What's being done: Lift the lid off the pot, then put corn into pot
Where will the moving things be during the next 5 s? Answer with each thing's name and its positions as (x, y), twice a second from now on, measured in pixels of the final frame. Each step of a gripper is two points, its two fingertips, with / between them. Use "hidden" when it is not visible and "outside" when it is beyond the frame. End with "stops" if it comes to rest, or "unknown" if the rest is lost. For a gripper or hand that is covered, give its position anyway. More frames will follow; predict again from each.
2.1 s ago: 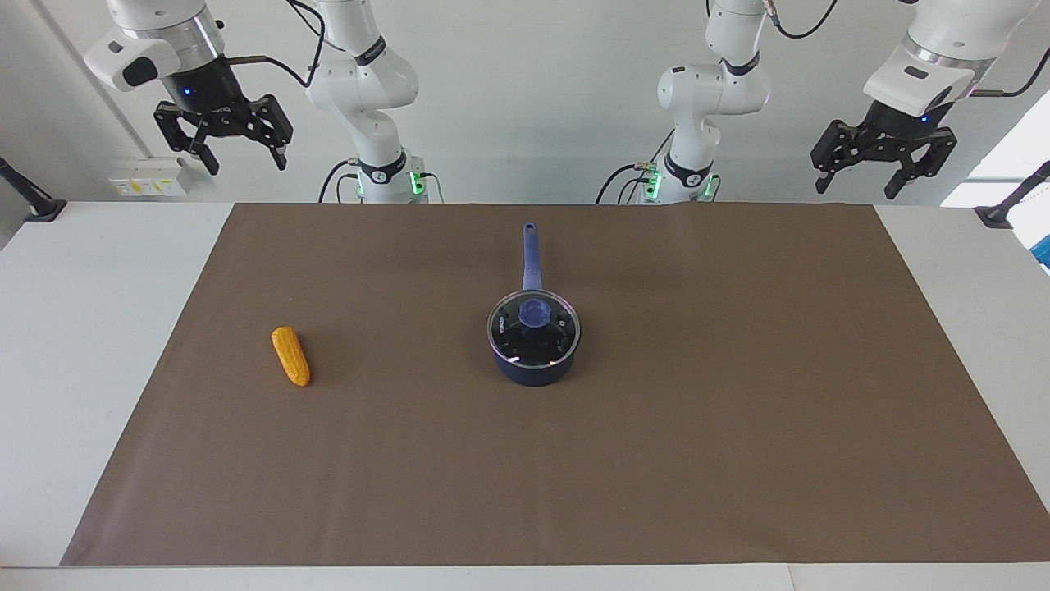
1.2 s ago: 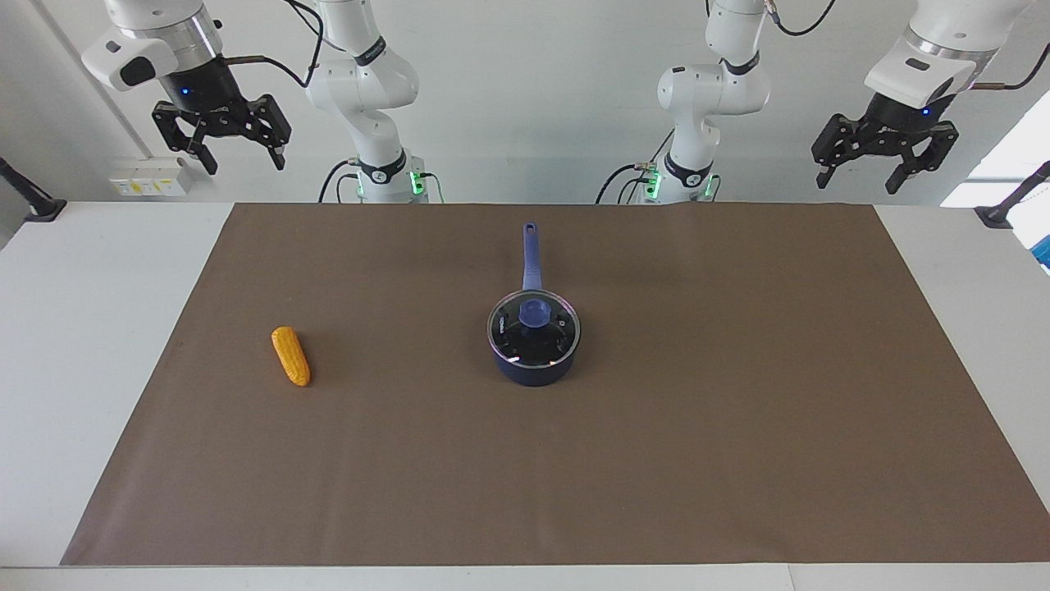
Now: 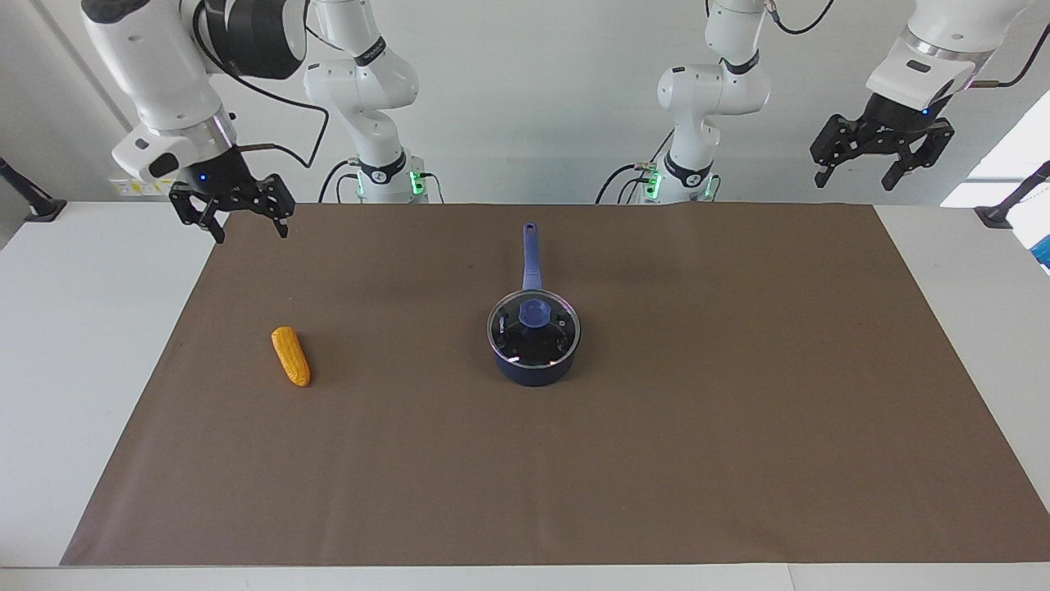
yellow corn cob: (290, 356) (290, 356) (290, 356) (290, 356) (290, 356) (291, 358) (278, 353) (257, 344) (241, 319) (262, 290) (313, 274)
glass lid with blue knob: (533, 327) (533, 327) (533, 327) (533, 327) (533, 327) (533, 327) (534, 327) (536, 328) (542, 324) (584, 319) (658, 328)
robot's left gripper: (824, 183)/(887, 185) (807, 184)/(870, 188) (692, 213)/(751, 216) (591, 253)/(645, 254) (528, 287)/(577, 287) (517, 311)/(565, 311) (515, 319)/(559, 319) (521, 322)/(551, 322) (524, 318)/(556, 318) (568, 304)/(601, 303) (647, 323)/(679, 323)
robot's right gripper: (223, 239)/(282, 234) (232, 320)/(286, 306) (254, 353)/(298, 328) (261, 353)/(303, 329) (268, 357)/(301, 339) (282, 356)/(300, 346) (261, 367)/(282, 358) (246, 341)/(270, 334) (234, 308)/(259, 304) (252, 272)/(277, 270) (306, 265)/(330, 264)

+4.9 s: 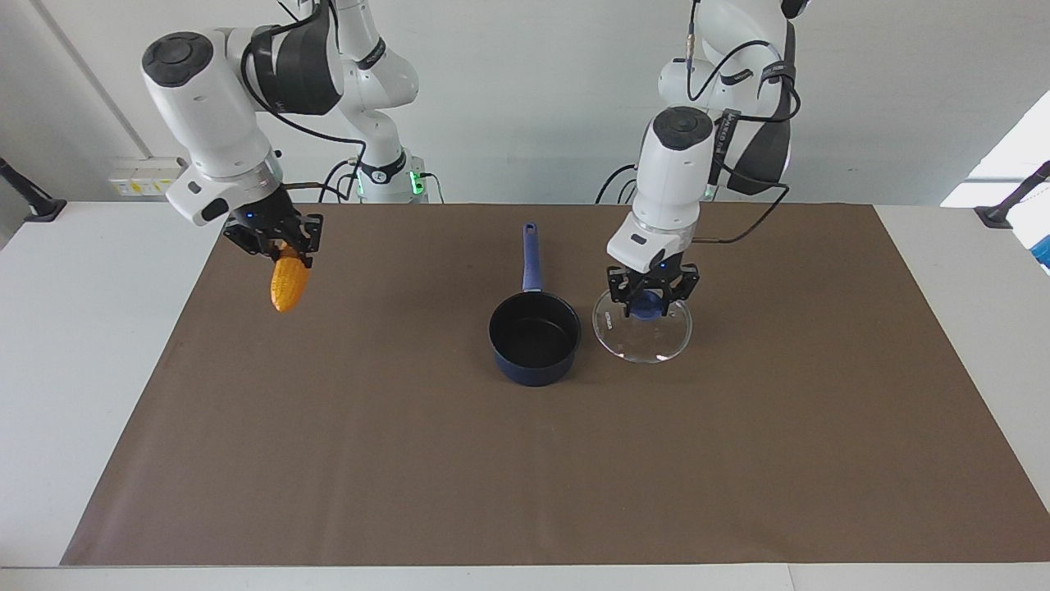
yellow corn cob: (289, 279) (380, 262) (469, 264) (517, 301) (528, 314) (531, 318) (533, 329) (538, 339) stops
glass lid with blue knob: (641, 323) (702, 340) (753, 346) (777, 354) stops
robot's left gripper: (628, 314)/(660, 313) (691, 332)/(723, 333) (744, 337)/(775, 340) (774, 346)/(804, 349) (772, 352)/(801, 357) (768, 351)/(806, 358) (785, 314)/(838, 322) (818, 244)/(882, 251) (817, 188)/(882, 196) (814, 159)/(880, 165) (809, 159)/(873, 165)
robot's right gripper: (283, 265)/(307, 264) (372, 252)/(396, 253) (461, 250)/(483, 251) (517, 293)/(537, 294) (524, 307)/(543, 308) (521, 309)/(540, 310) (528, 321)/(548, 321) (530, 331)/(549, 331) (512, 327)/(553, 327) (430, 270)/(476, 268) (306, 236)/(357, 231)

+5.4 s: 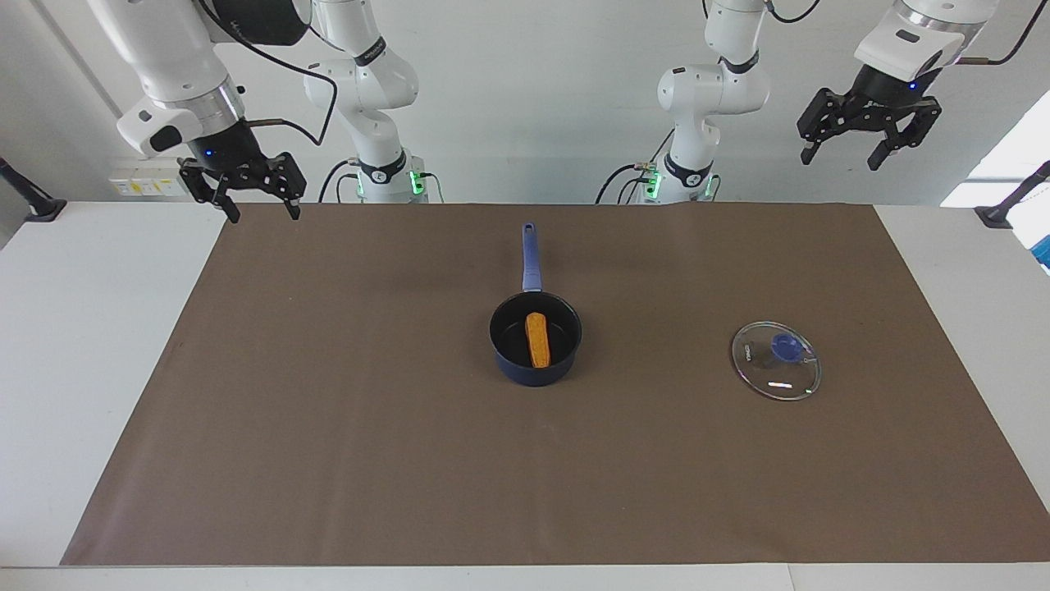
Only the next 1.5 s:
robot's right gripper: (240, 220)/(296, 217) (237, 212)/(297, 209) (217, 184)/(278, 182) (220, 177)/(282, 174)

